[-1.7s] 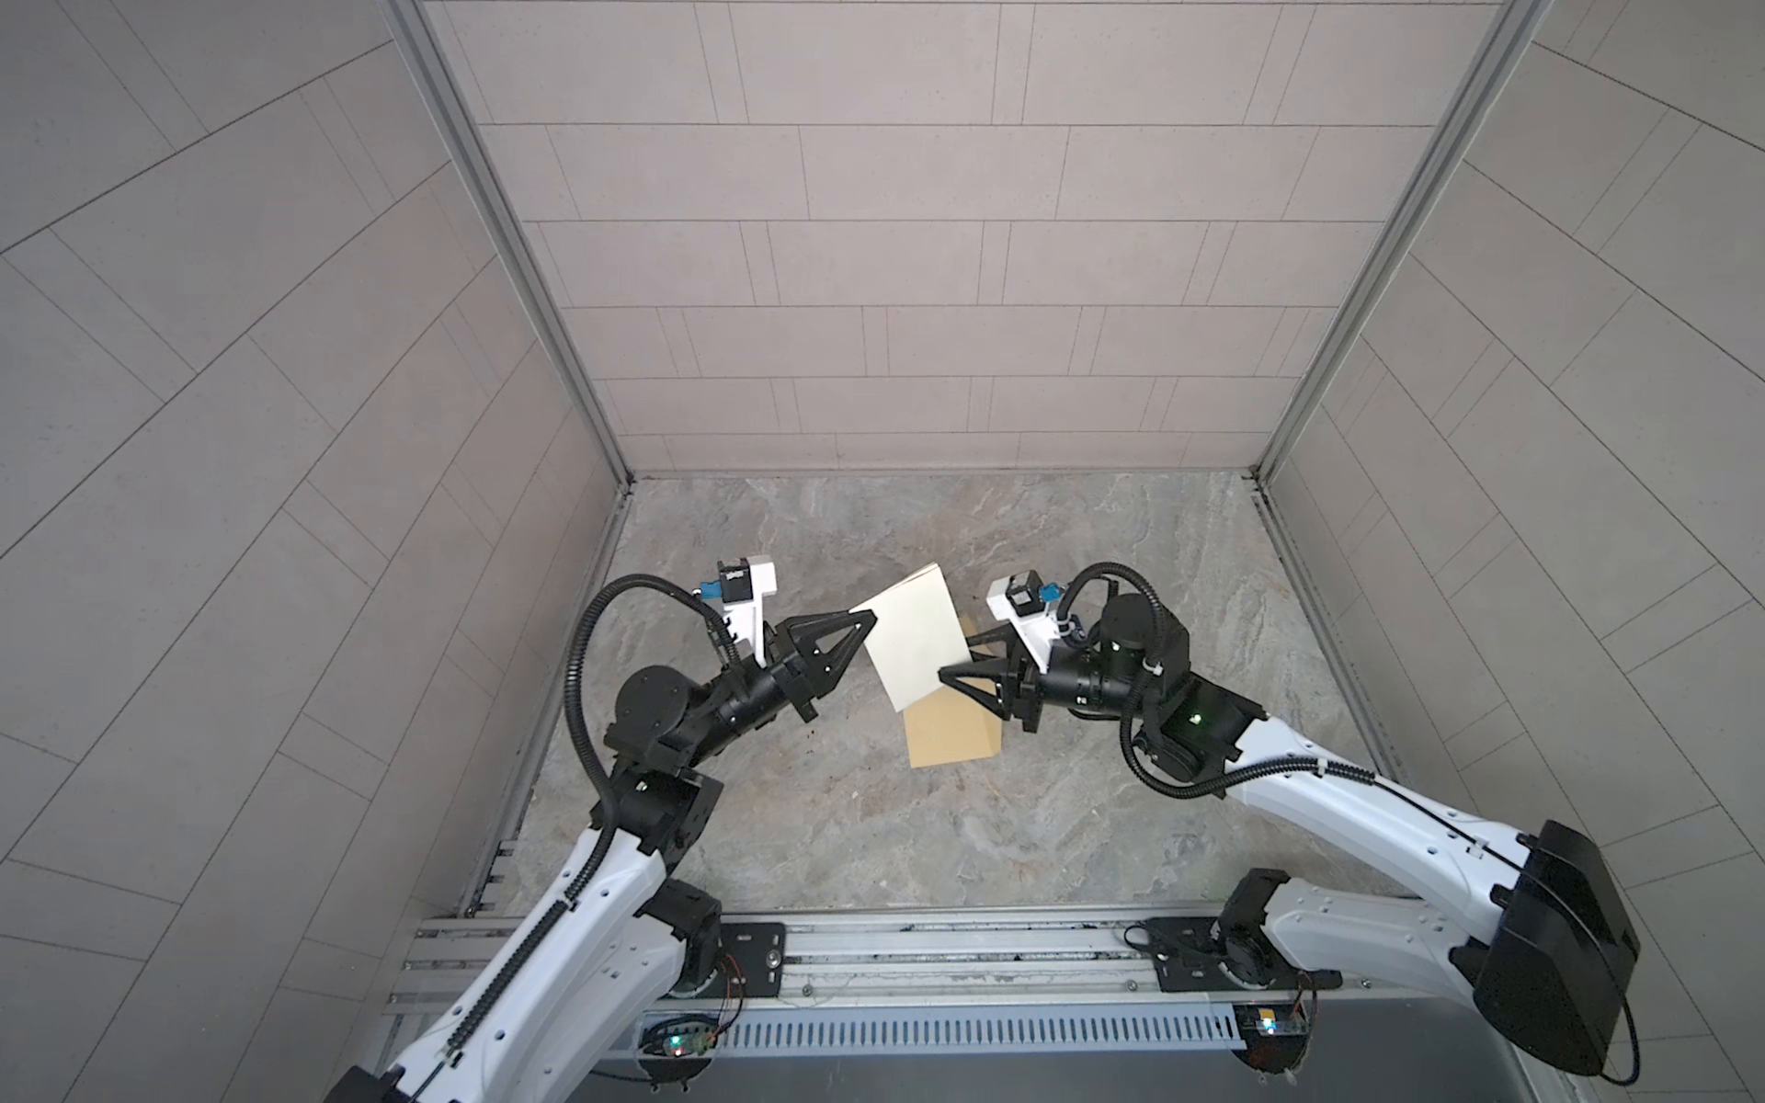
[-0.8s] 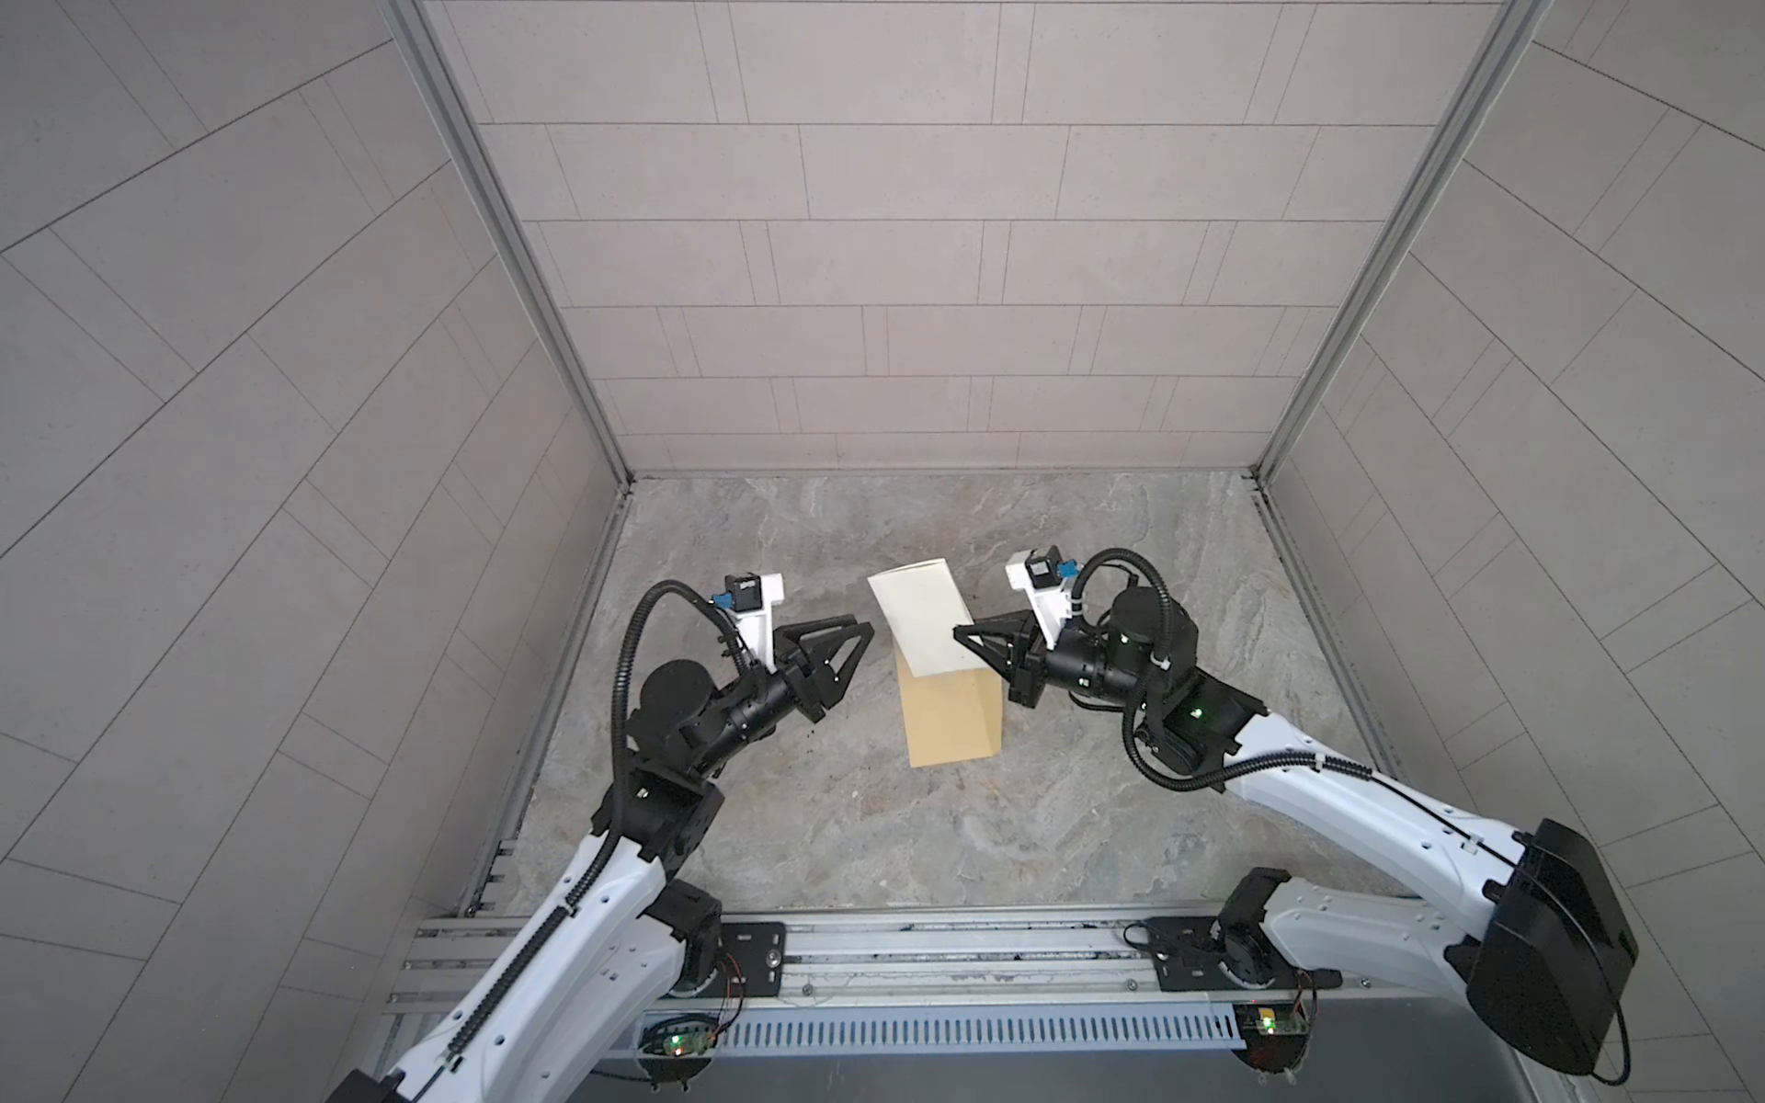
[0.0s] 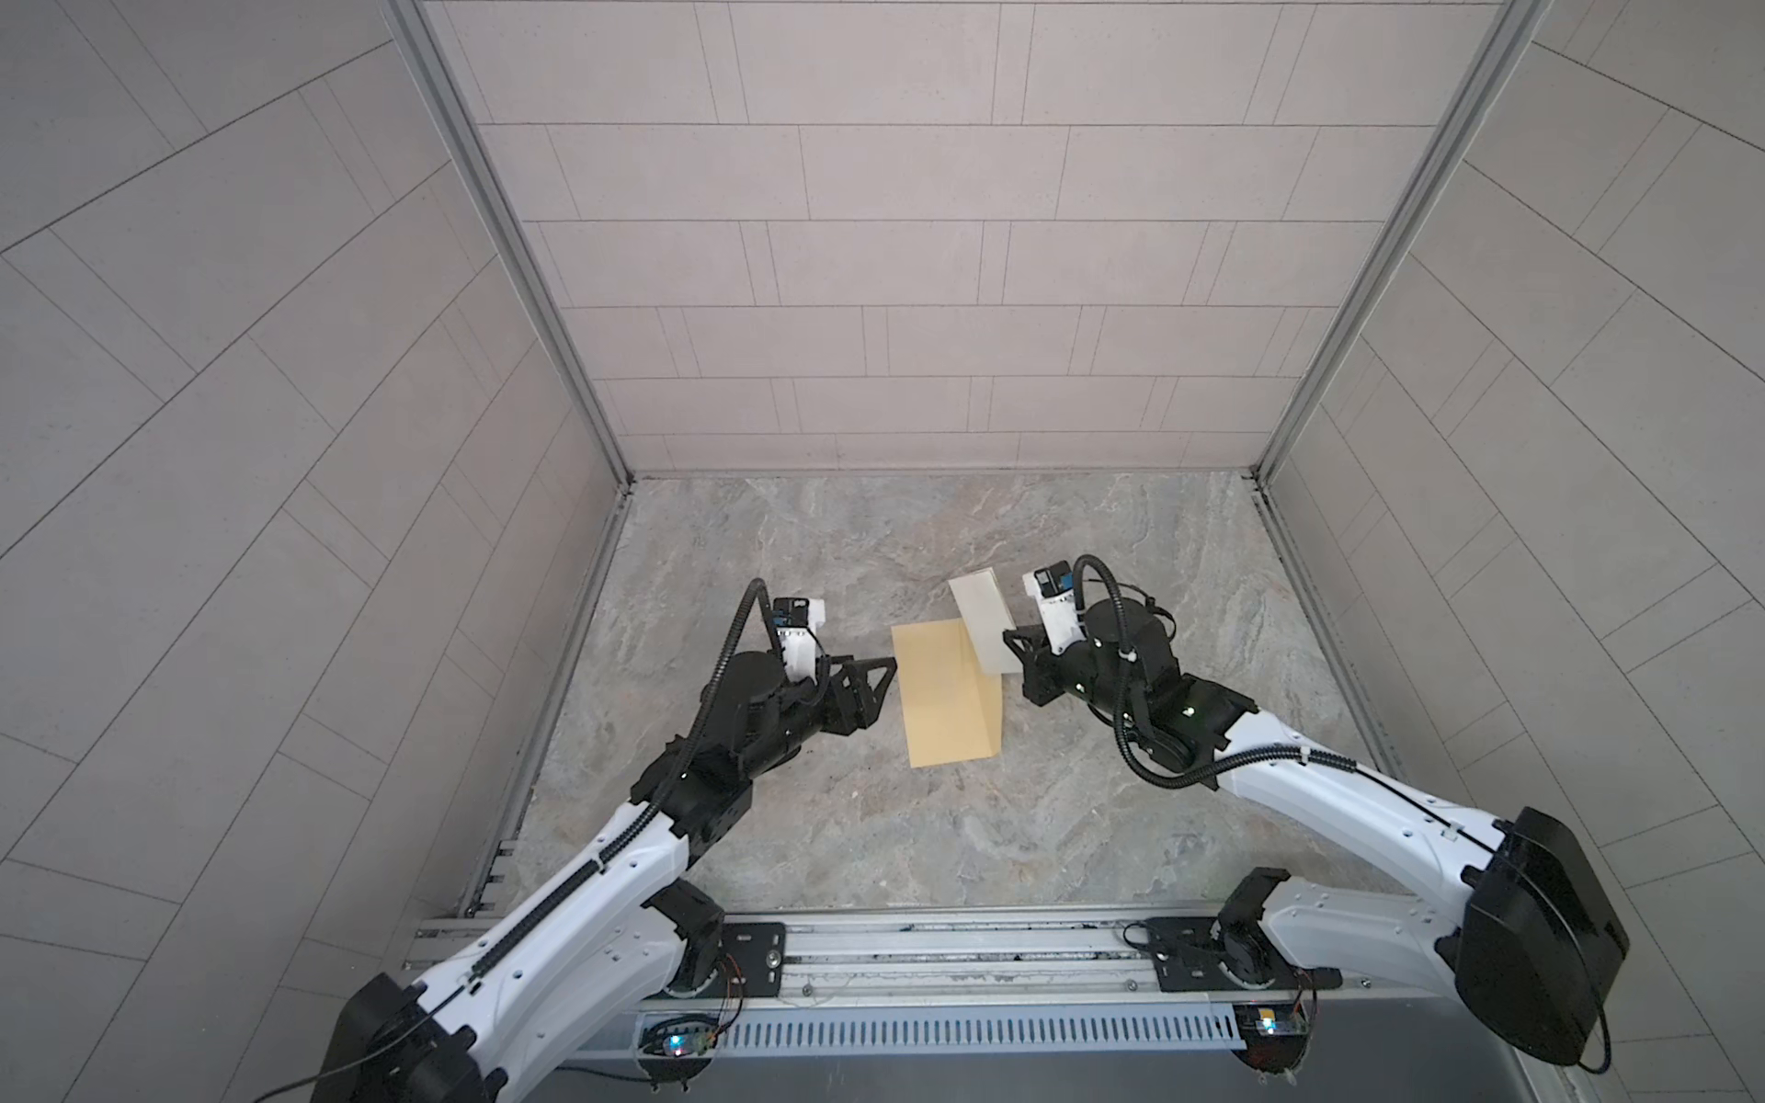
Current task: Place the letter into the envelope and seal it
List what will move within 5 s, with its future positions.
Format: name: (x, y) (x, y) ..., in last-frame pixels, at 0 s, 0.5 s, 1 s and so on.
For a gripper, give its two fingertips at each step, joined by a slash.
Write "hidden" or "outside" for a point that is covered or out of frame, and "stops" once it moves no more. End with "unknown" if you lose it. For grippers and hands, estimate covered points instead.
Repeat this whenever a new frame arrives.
white folded letter: (985, 620) (986, 630) (987, 640) (981, 651) (979, 656) (976, 654) (979, 637) (984, 642) (982, 654) (982, 665) (983, 670)
left gripper: (893, 659)/(896, 670) (902, 679)/(906, 690) (911, 699)/(916, 710) (911, 710)/(914, 723) (906, 720)/(906, 734) (899, 725)/(899, 739) (905, 736)/(907, 750) (916, 741)/(919, 755) stops
right gripper: (1004, 631)/(1004, 640) (1004, 639)/(1004, 647) (1004, 647)/(1004, 655) (997, 655)/(997, 665) (993, 658)/(993, 667) (993, 656)/(993, 665) (990, 642)/(990, 651) (997, 645)/(997, 655) (994, 656)/(994, 667) (991, 668)/(991, 679) (984, 676)/(985, 687)

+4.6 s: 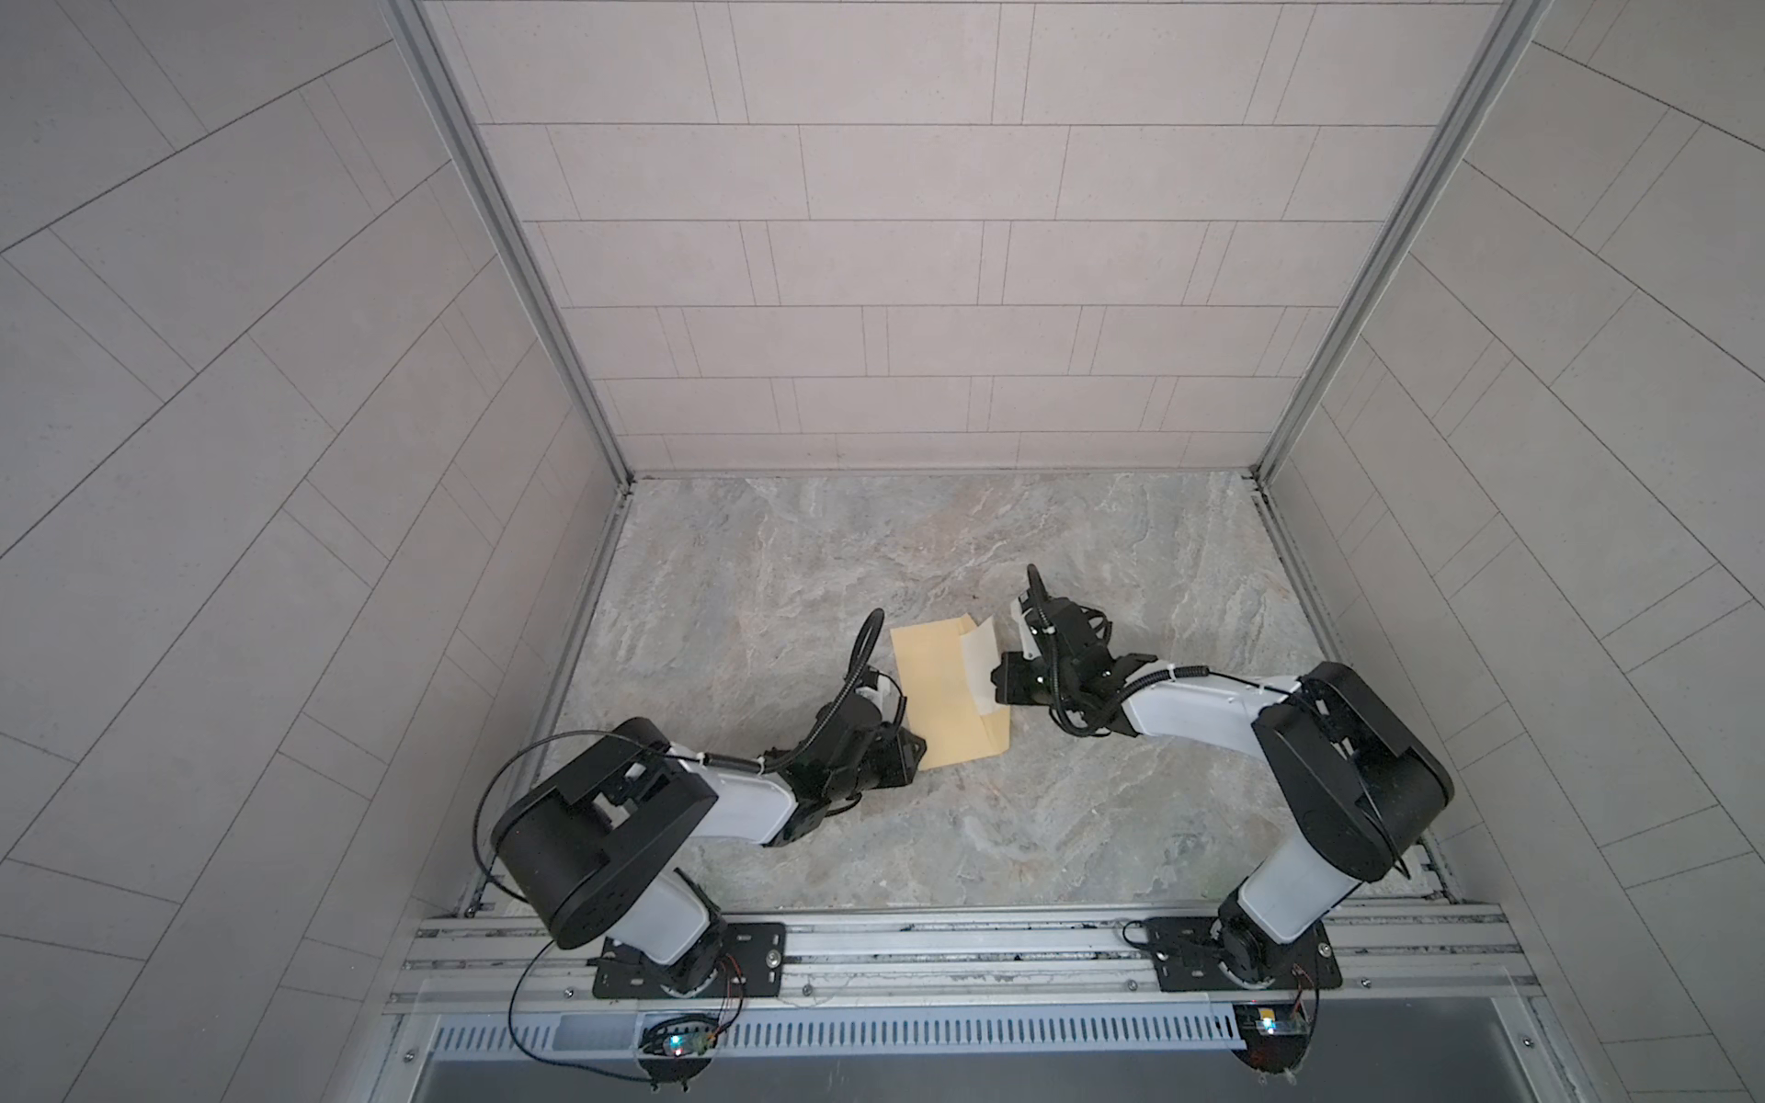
left gripper: (921, 739)/(924, 753) (921, 739)/(924, 753) (921, 737)/(924, 751) (917, 725)/(920, 739) (916, 711)/(918, 726) (922, 706)/(925, 722) stops
right gripper: (990, 670)/(990, 681) (982, 678)/(984, 689) (974, 683)/(977, 694) (972, 676)/(975, 688) (971, 665)/(973, 679) (965, 664)/(968, 677) (965, 673)/(968, 687) (959, 677)/(964, 691) (954, 678)/(959, 692) stops

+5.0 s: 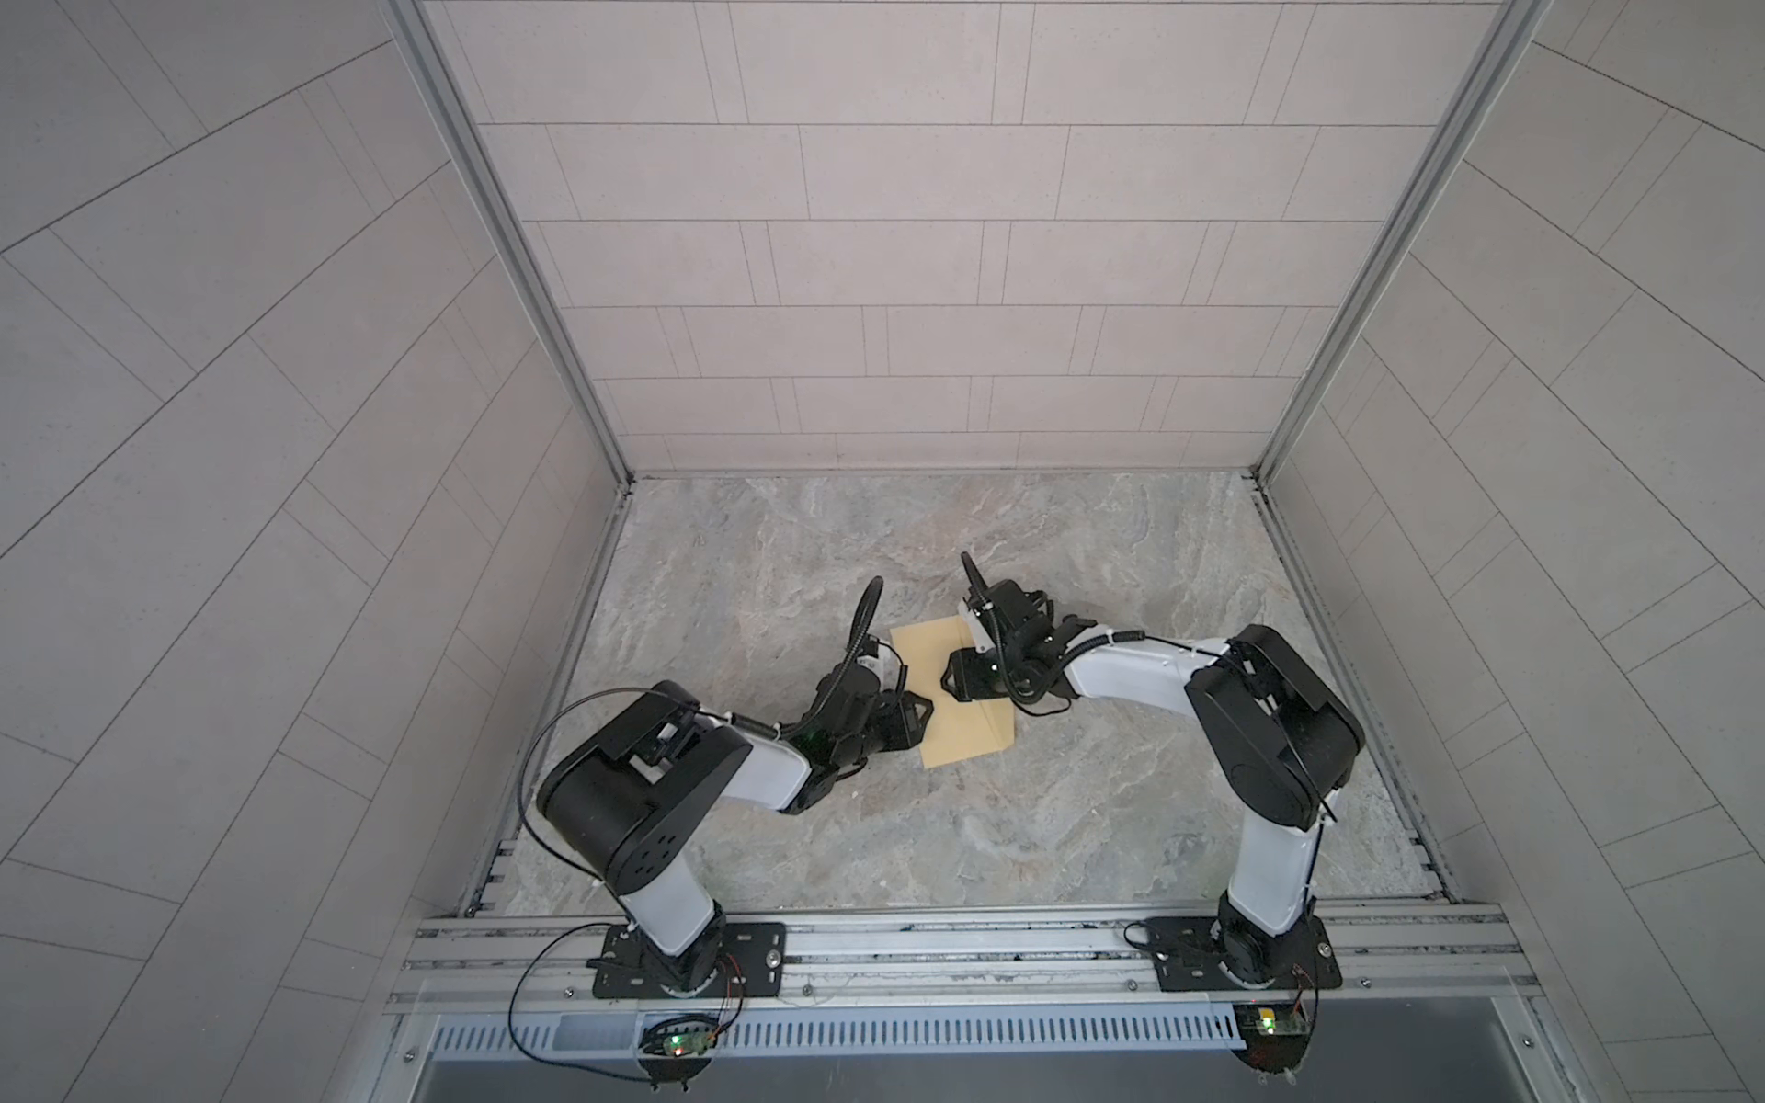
blue and white glue stick: hidden hidden hidden (1081, 654) (1081, 654) (1081, 654) (1081, 654) (1079, 656) (1052, 628) (997, 623) (959, 636)
blue glue cap: hidden hidden hidden hidden (1073, 631) (1073, 631) hidden hidden (1040, 585) (1000, 585) (965, 598)
left gripper: (929, 700)/(932, 714) (927, 698)/(929, 711) (896, 686)/(909, 690) (865, 675)/(888, 668) (847, 670)/(874, 659) (849, 676)/(877, 665) (852, 676)/(880, 665) (854, 676)/(882, 667) (846, 649)/(900, 667) (877, 645)/(929, 674) (901, 651)/(947, 679)
right gripper: (940, 678)/(946, 689) (938, 676)/(943, 687) (981, 642)/(987, 666) (1025, 609)/(1031, 645) (1048, 601)/(1059, 637) (1054, 631)/(1087, 626) (1062, 645)/(1084, 640) (1064, 648)/(1084, 642) (1036, 611)/(1051, 623) (985, 603)/(998, 620) (947, 617)/(962, 633)

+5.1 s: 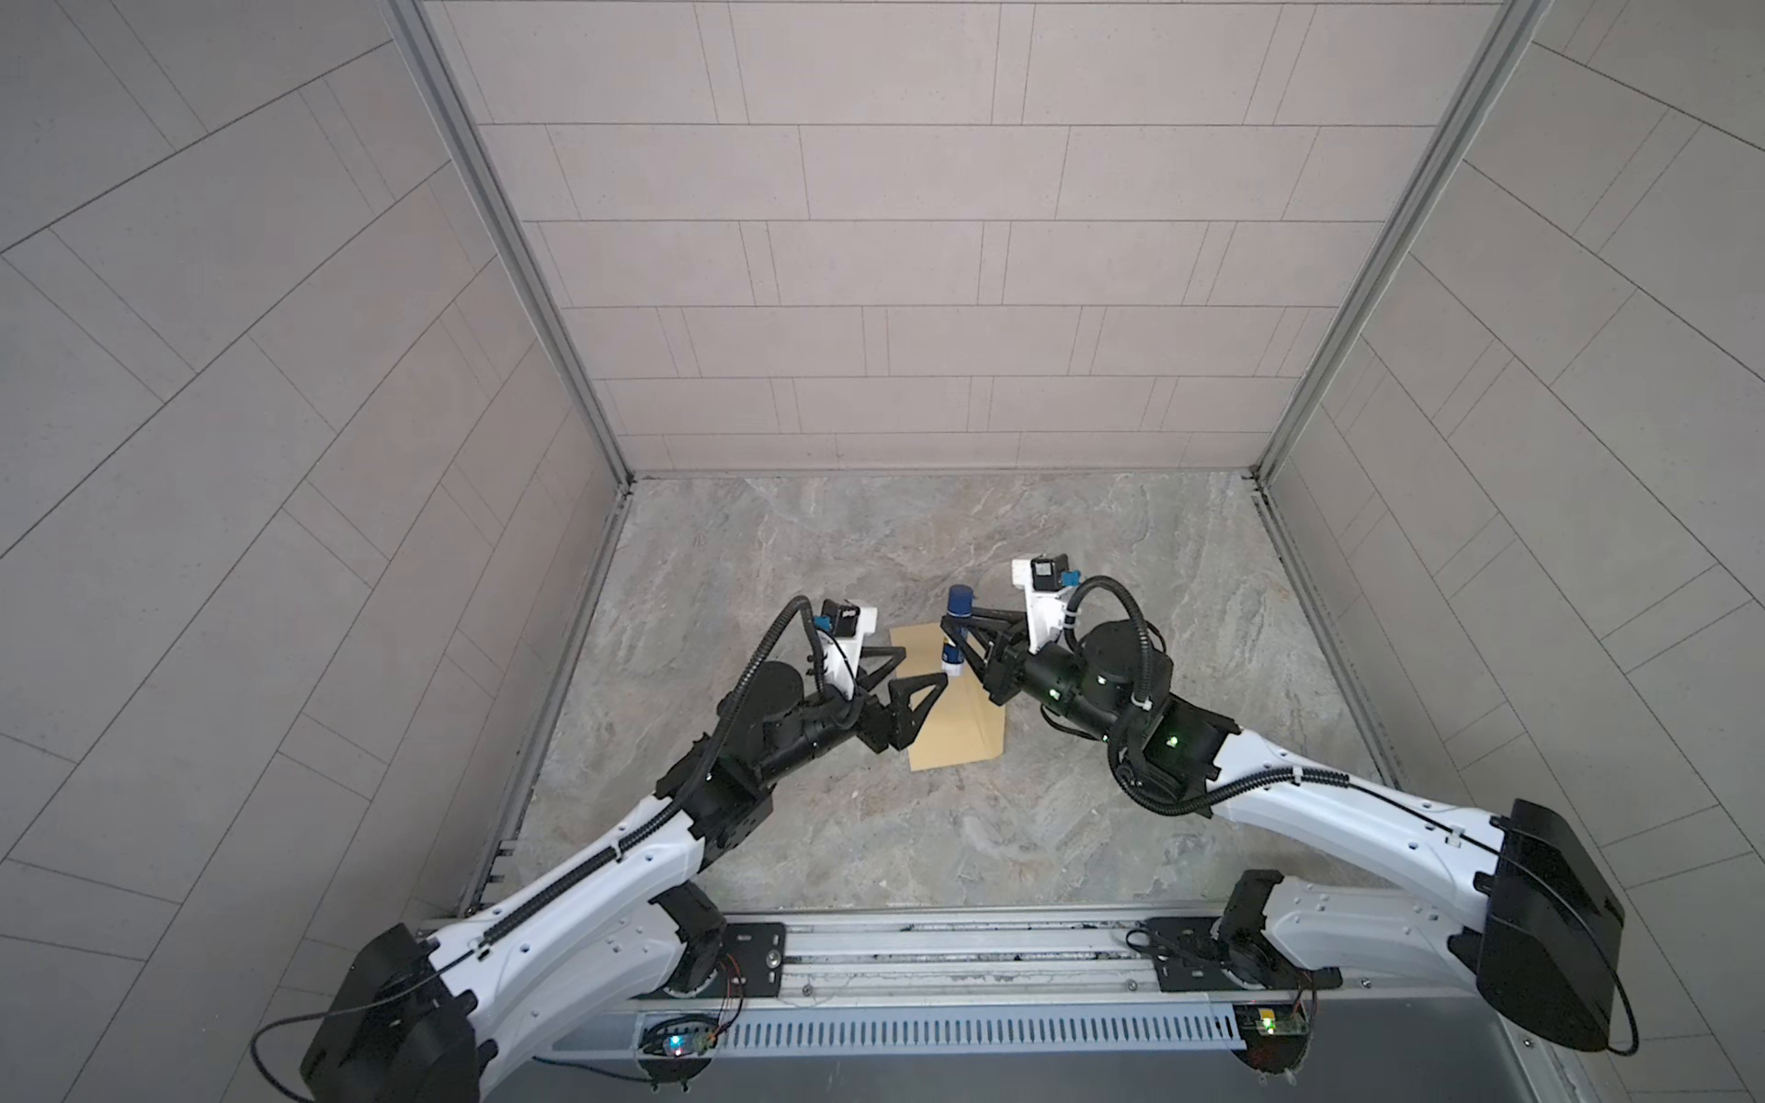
blue and white glue stick: (954, 640) (937, 648) (920, 657) (910, 667) (912, 682) (921, 698) stops
blue glue cap: (960, 601) (942, 610) (924, 618) (918, 631) (934, 653) (952, 673) (954, 676) (954, 678) (956, 678) stops
left gripper: (905, 651)/(949, 676) (906, 656)/(939, 678) (907, 661)/(930, 680) (905, 669)/(924, 684) (903, 680)/(925, 693) (907, 687)/(932, 706) (907, 689)/(932, 709) (902, 684)/(941, 712) (899, 678)/(950, 715) (913, 685)/(940, 710) (924, 689)/(945, 711)
right gripper: (940, 620)/(957, 634) (926, 628)/(942, 643) (911, 635)/(927, 651) (919, 640)/(934, 656) (953, 644)/(964, 662) (948, 662)/(959, 687) (945, 667)/(956, 689) stops

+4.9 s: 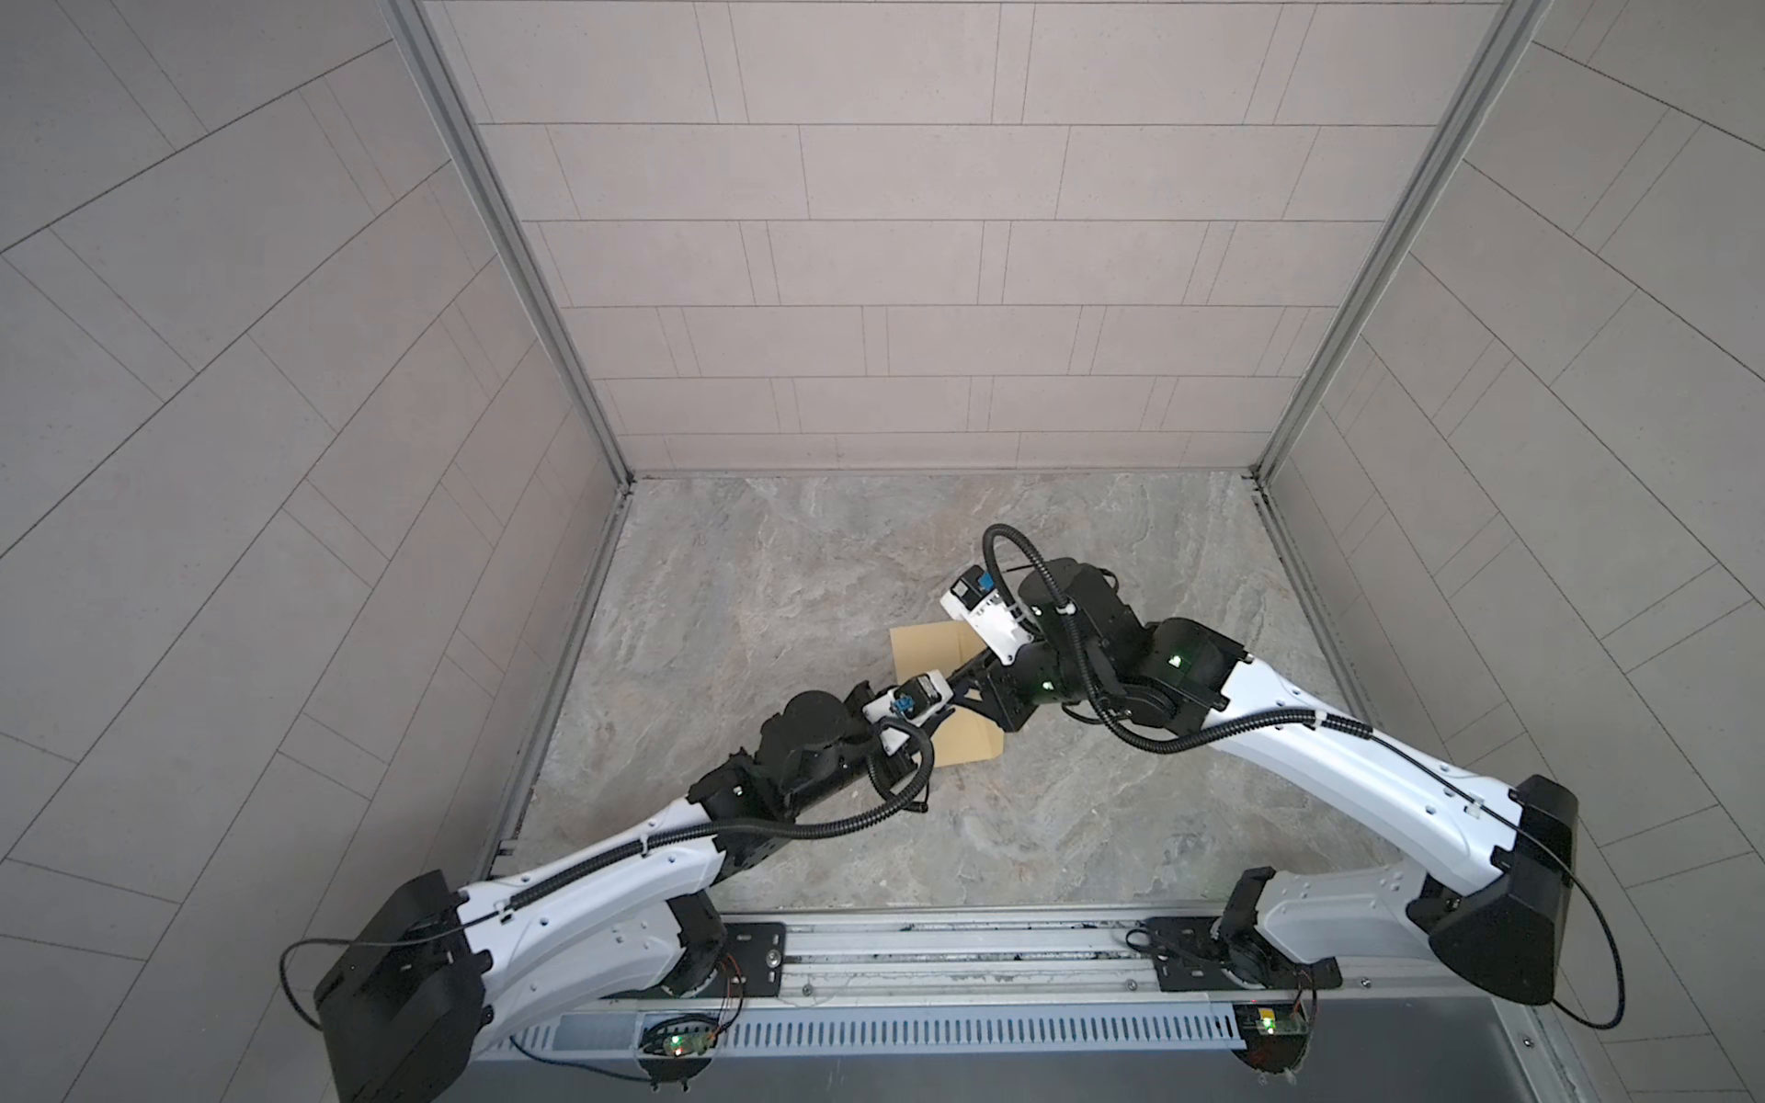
blue glue cap: (965, 681) (976, 681) (984, 677) (990, 676) (1001, 665) (1016, 645) (1028, 627) hidden hidden hidden hidden
right gripper: (954, 676)/(962, 695) (962, 673)/(970, 692) (972, 671)/(980, 690) (978, 670)/(986, 689) (987, 660)/(994, 677) (1002, 640)/(1008, 654) (1017, 622)/(1022, 635) (1021, 611)/(1034, 623) (1028, 615)/(1046, 624) stops

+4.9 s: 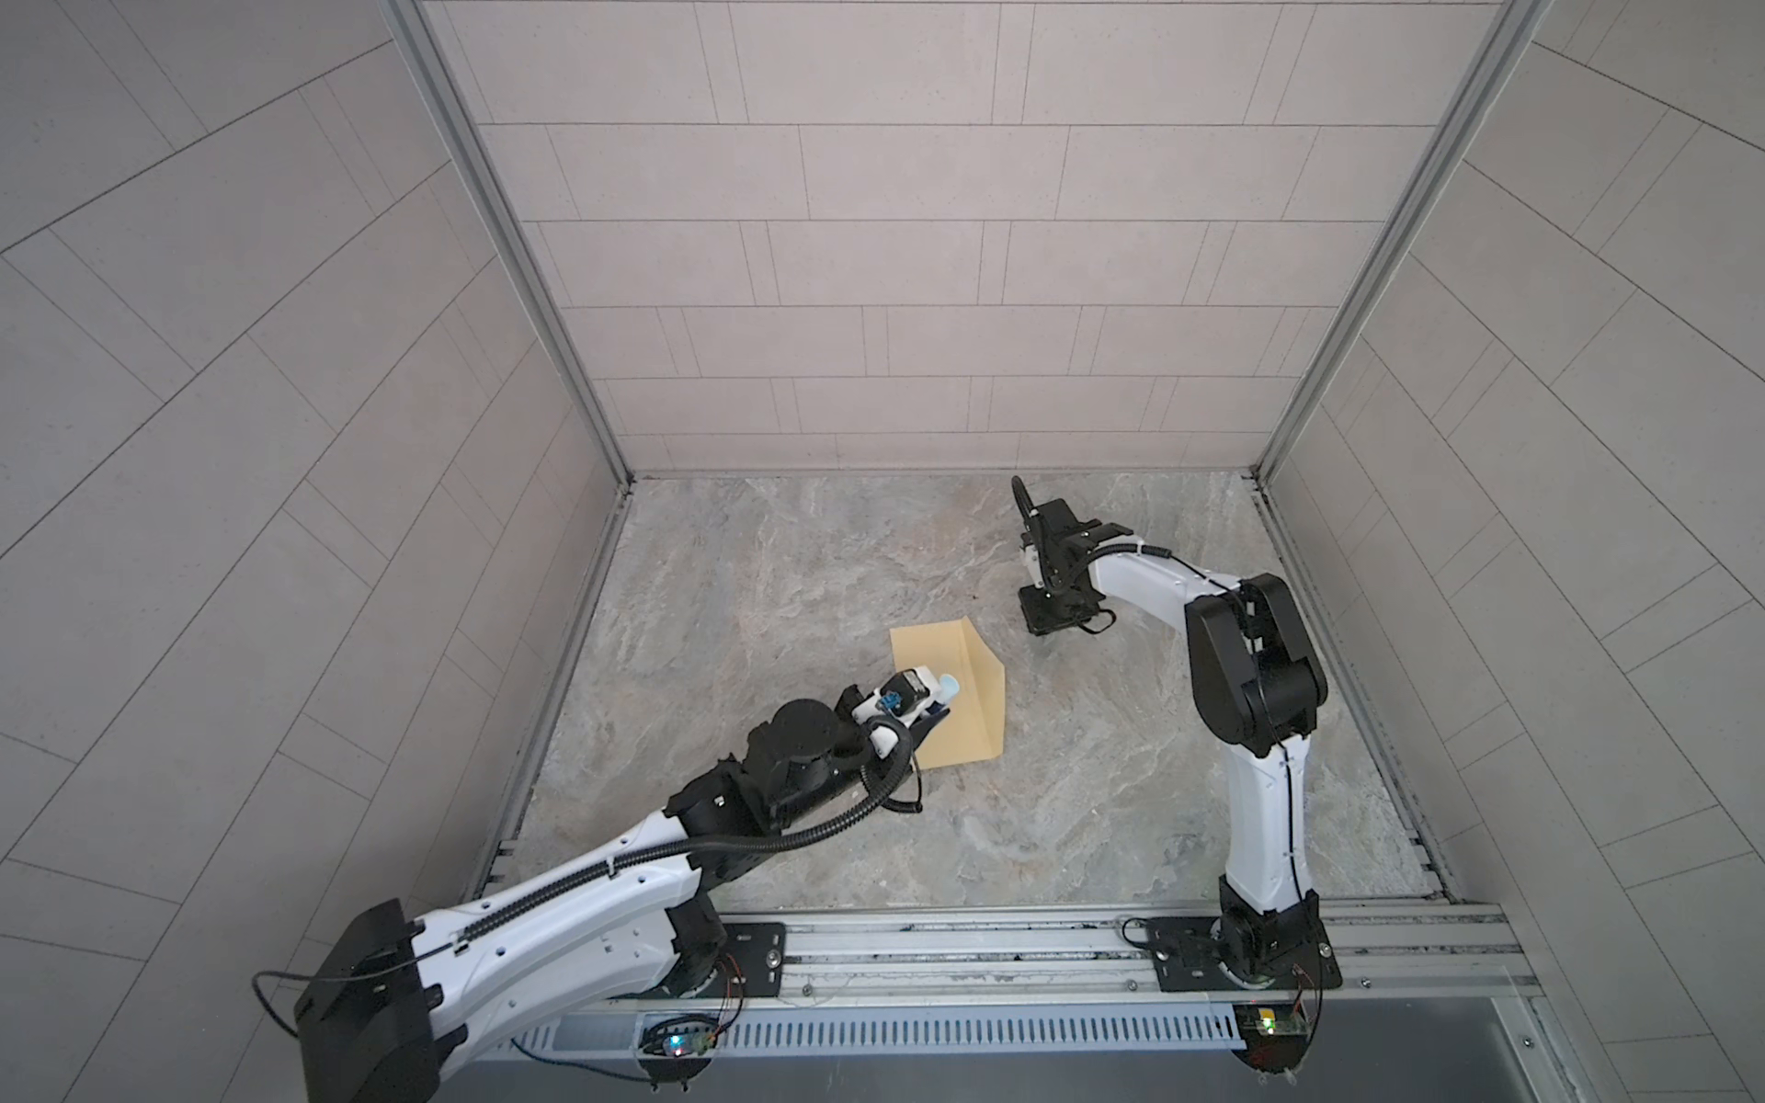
blue and white glue stick: (929, 706) (927, 703) (927, 689) (937, 689) (945, 688) (953, 684) (961, 687) (960, 696) (957, 696) (928, 662) (907, 638)
left gripper: (918, 695)/(940, 717) (916, 692)/(943, 711) (918, 681)/(952, 692) (929, 681)/(962, 694) (936, 681)/(969, 695) (935, 679)/(972, 699) (938, 676)/(974, 711) (949, 682)/(975, 716) (954, 692)/(976, 709) (928, 660)/(947, 674) (910, 635)/(929, 647)
right gripper: (1029, 626)/(1054, 631) (1034, 612)/(1048, 629) (1023, 609)/(1031, 626) (980, 630)/(981, 664) (951, 650)/(952, 686) (947, 665)/(955, 684) (950, 677)/(962, 690) (949, 687)/(964, 700) (946, 685)/(962, 700) (977, 668)/(961, 696) (975, 650)/(937, 700)

